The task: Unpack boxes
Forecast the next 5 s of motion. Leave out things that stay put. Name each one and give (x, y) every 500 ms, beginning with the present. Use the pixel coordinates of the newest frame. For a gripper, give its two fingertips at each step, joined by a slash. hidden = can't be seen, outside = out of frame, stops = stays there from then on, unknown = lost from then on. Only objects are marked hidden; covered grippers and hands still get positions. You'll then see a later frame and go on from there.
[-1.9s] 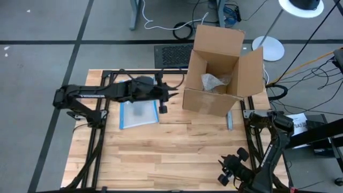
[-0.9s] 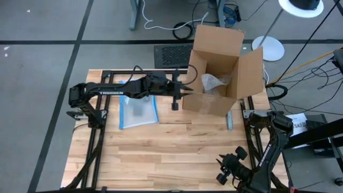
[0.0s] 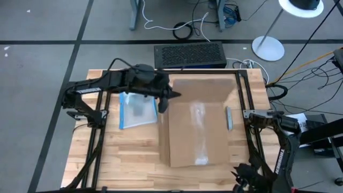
cardboard box: (197, 123) (199, 120) (199, 119) (199, 119) (196, 119) (192, 117) (190, 117) stops
robot's left gripper: (180, 94)/(180, 94) (173, 90)/(175, 95) (169, 82)/(174, 93) (154, 97)/(158, 107) (166, 127)/(168, 136) (159, 126)/(162, 134) (150, 118)/(153, 127) (152, 100)/(155, 110) (168, 97)/(170, 107) (171, 100)/(173, 110) (171, 105)/(172, 115)
robot's right gripper: (231, 172)/(234, 168) (232, 170)/(235, 167) (233, 165)/(235, 162) (232, 156)/(235, 154) (224, 148)/(227, 145) (213, 142)/(216, 140) (217, 153)/(219, 151) (227, 143)/(229, 141) (227, 123)/(231, 122) (223, 122)/(229, 122) (225, 122)/(231, 123)

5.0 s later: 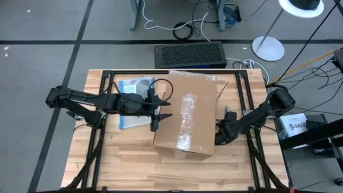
cardboard box: (188, 116) (187, 116) (186, 116) (184, 116) (183, 116) (182, 116) stops
silver utility knife: (229, 118) (231, 117) hidden hidden hidden hidden hidden (214, 141) (214, 142) (213, 143) (212, 154)
robot's right gripper: (225, 122)/(231, 123) (224, 124)/(230, 125) (217, 137)/(222, 137) (225, 132)/(231, 133) (225, 130)/(231, 131) (215, 135)/(220, 136) (210, 138)/(215, 136) (214, 144)/(216, 139) (214, 147)/(215, 141) (212, 148)/(214, 144) (213, 159)/(214, 154)

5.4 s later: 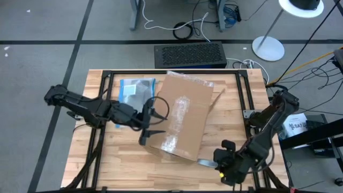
cardboard box: (180, 116) (180, 117) (180, 117) (182, 113) (184, 109) stops
silver utility knife: (210, 164) (210, 169) (198, 153) (192, 138) (188, 132) (185, 134) (185, 134) (186, 133) (181, 127) (185, 140) (188, 148)
robot's left gripper: (168, 120)/(166, 132) (167, 134)/(164, 145) (180, 139)/(179, 148) (185, 130)/(184, 137) (184, 123)/(182, 129) (183, 121)/(182, 125) (182, 122)/(182, 124) (183, 124)/(183, 126) (179, 124)/(179, 127) (190, 139)/(189, 142) (190, 146)/(189, 150)
robot's right gripper: (216, 169)/(216, 164) (219, 177)/(219, 171) (206, 161)/(206, 156) (199, 146)/(200, 141) (191, 140)/(192, 136) (184, 139)/(186, 135) (184, 142)/(187, 135) (194, 140)/(196, 130) (202, 142)/(204, 129) (192, 149)/(196, 136) (186, 152)/(189, 137)

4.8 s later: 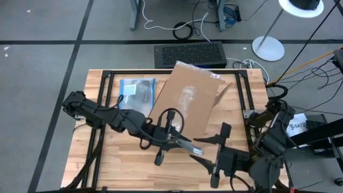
robot's right gripper: (190, 153)/(193, 139) (179, 151)/(181, 136) (176, 148)/(177, 141) (176, 147)/(177, 142) (177, 152)/(178, 142) (179, 153)/(181, 143) (179, 151)/(180, 143) (179, 152)/(180, 144) (176, 149)/(177, 141) (176, 147)/(177, 142) (176, 146)/(177, 141)

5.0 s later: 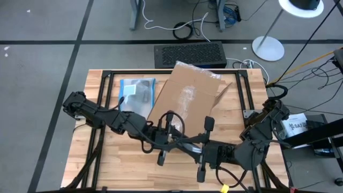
silver utility knife: (187, 146) (194, 151) (205, 155) (209, 158) (195, 152) (187, 142) (189, 134) (185, 133) (178, 131) (183, 129) (195, 131)
robot's left gripper: (192, 140)/(191, 144) (192, 137)/(189, 148) (187, 128)/(186, 139) (157, 103)/(158, 111) (153, 109)/(154, 118) (157, 118)/(156, 127) (158, 121)/(156, 130) (159, 122)/(157, 131) (159, 121)/(157, 130) (159, 118)/(158, 127) (162, 121)/(162, 129)
robot's right gripper: (176, 146)/(177, 141) (179, 148)/(180, 144) (192, 151)/(193, 146) (198, 153)/(200, 149) (186, 145)/(188, 142) (179, 133)/(182, 131) (182, 124)/(184, 121) (178, 129)/(180, 126) (164, 133)/(164, 129) (179, 124)/(180, 121) (186, 132)/(186, 129)

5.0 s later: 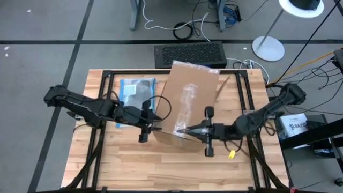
cardboard box: (188, 105) (193, 105) (196, 105) (196, 105) (197, 104) (197, 102) (197, 101) (196, 101) (195, 100) stops
silver utility knife: (195, 131) (195, 135) (195, 138) (195, 139) (199, 140) (210, 142) (204, 138) (201, 136) (200, 135) (212, 133) (201, 132)
robot's left gripper: (162, 121)/(162, 129) (172, 124)/(171, 132) (172, 121)/(172, 130) (172, 121)/(172, 130) (173, 120)/(173, 128) (173, 119)/(174, 127) stops
robot's right gripper: (186, 132)/(186, 129) (185, 134)/(186, 130) (184, 137)/(185, 134) (184, 137)/(185, 133) (190, 139)/(191, 136) (203, 139)/(204, 135) (193, 137)/(194, 134) (190, 134)/(191, 131) (191, 133)/(193, 130) (202, 129)/(203, 126) (192, 131)/(193, 128)

